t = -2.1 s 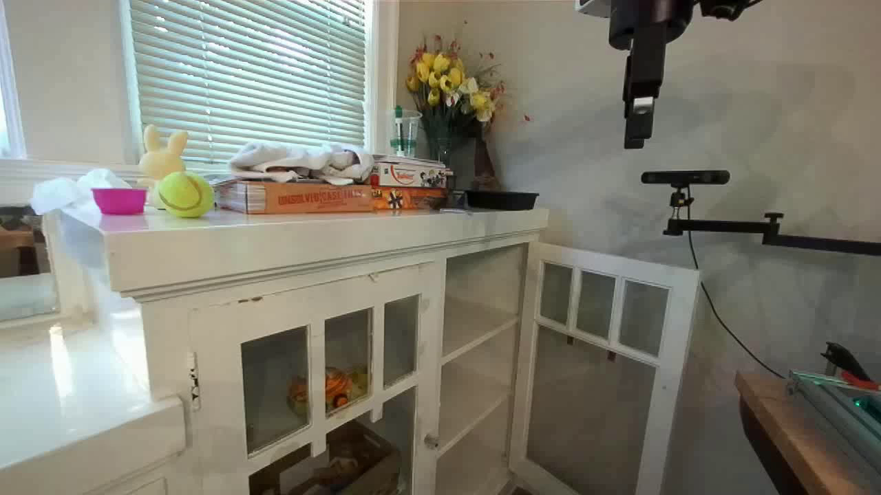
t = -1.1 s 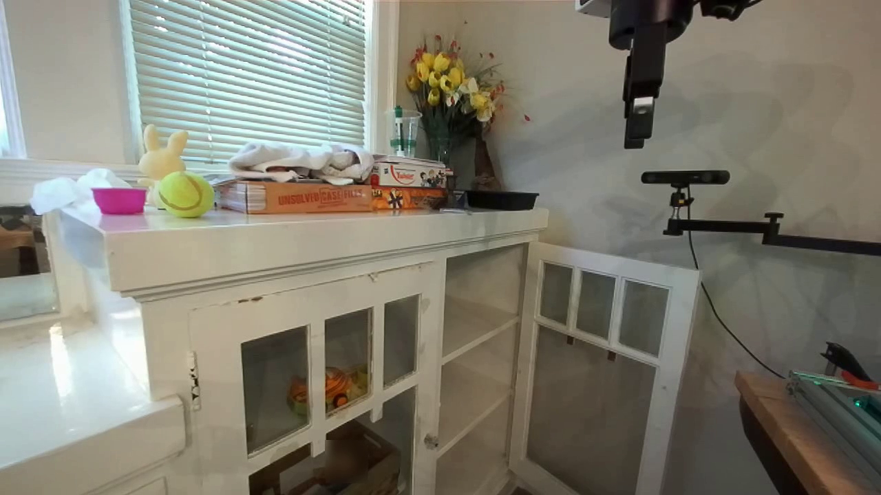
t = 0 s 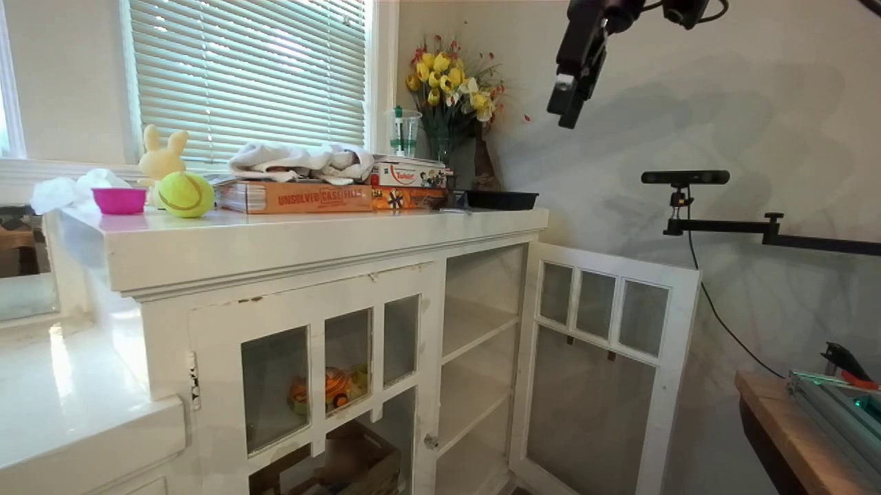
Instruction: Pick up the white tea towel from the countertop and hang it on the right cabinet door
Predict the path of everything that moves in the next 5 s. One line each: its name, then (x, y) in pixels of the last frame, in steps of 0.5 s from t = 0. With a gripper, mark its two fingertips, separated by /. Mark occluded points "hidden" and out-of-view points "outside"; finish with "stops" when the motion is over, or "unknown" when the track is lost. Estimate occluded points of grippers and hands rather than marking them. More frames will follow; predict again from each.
gripper: (565, 127)/(555, 115) (502, 100)/(481, 84) (448, 84)/(421, 67) (396, 86)/(364, 70) (378, 89)/(344, 74) (388, 110)/(355, 98) (382, 124)/(349, 117) (375, 136)/(344, 133) (374, 147)/(343, 147) (368, 159)/(340, 160) (359, 155)/(348, 155)

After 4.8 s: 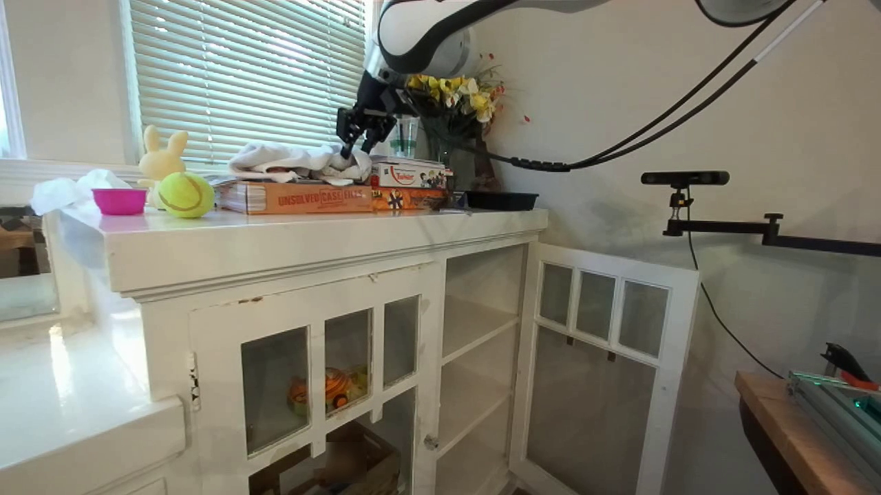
white patterned tea towel: (301, 164) (302, 162) (304, 157) (306, 123) (322, 103) (323, 110) (328, 98) (352, 109) (387, 136) (403, 156) (428, 177)
gripper: (363, 156)/(344, 157) (354, 154)/(352, 154) (345, 125)/(343, 125) (329, 35)/(327, 35) outside outside outside outside outside outside (462, 26)/(460, 24)

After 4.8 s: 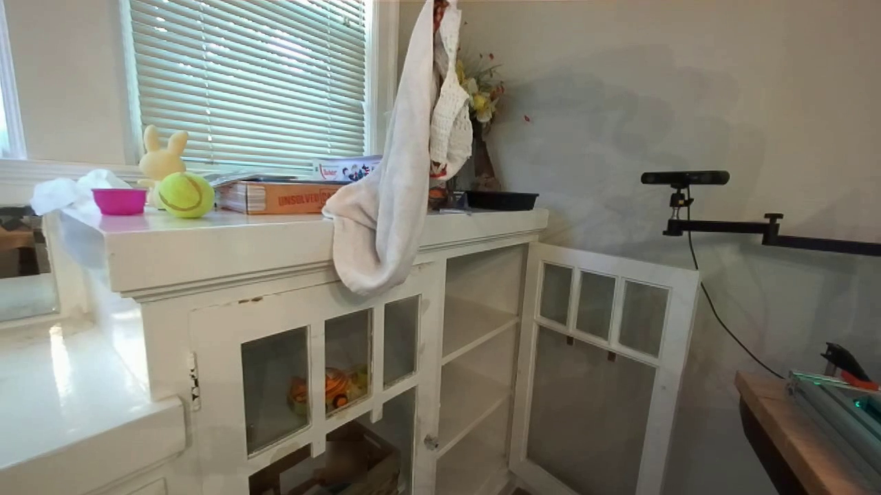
white patterned tea towel: (407, 162) (459, 200) (515, 209) (530, 214) (528, 214) (562, 200) (596, 186) (619, 169) (634, 152) (646, 145) (636, 157)
gripper: (440, 3)/(438, 1) (497, 51)/(495, 50) (540, 73)/(538, 72) (545, 69)/(543, 68) (555, 87)/(553, 86) (593, 104)/(591, 104) (617, 82)/(615, 82) (639, 60)/(637, 60) (658, 36)/(656, 36) (670, 22)/(668, 22) (652, 46)/(650, 46)

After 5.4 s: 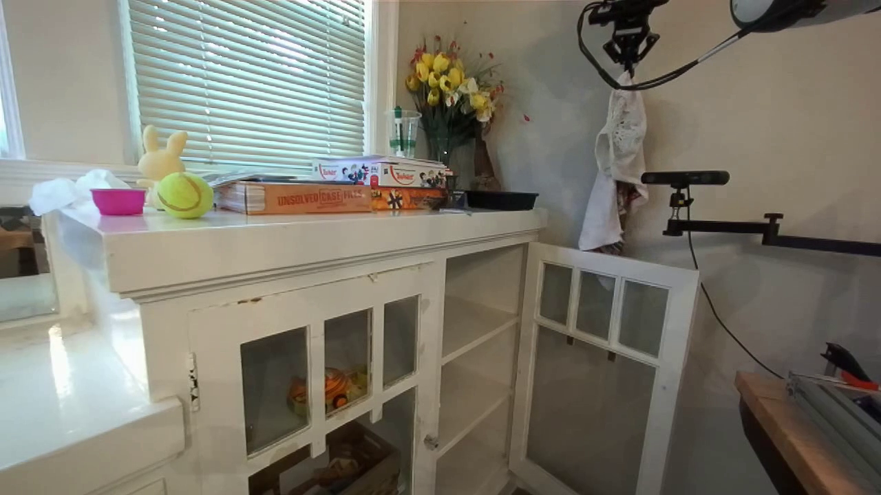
white patterned tea towel: (615, 176) (606, 203) (608, 224) (608, 238) (607, 250) (611, 274) (613, 283) stops
gripper: (631, 77)/(629, 77) (627, 105)/(625, 106) (633, 137)/(631, 138) (636, 163)/(634, 164) (629, 178)/(627, 179) (640, 175)/(625, 182) (620, 128)/(584, 138) (593, 95)/(555, 99) (566, 90)/(532, 89) (529, 92)/(502, 84) (514, 102)/(495, 88)

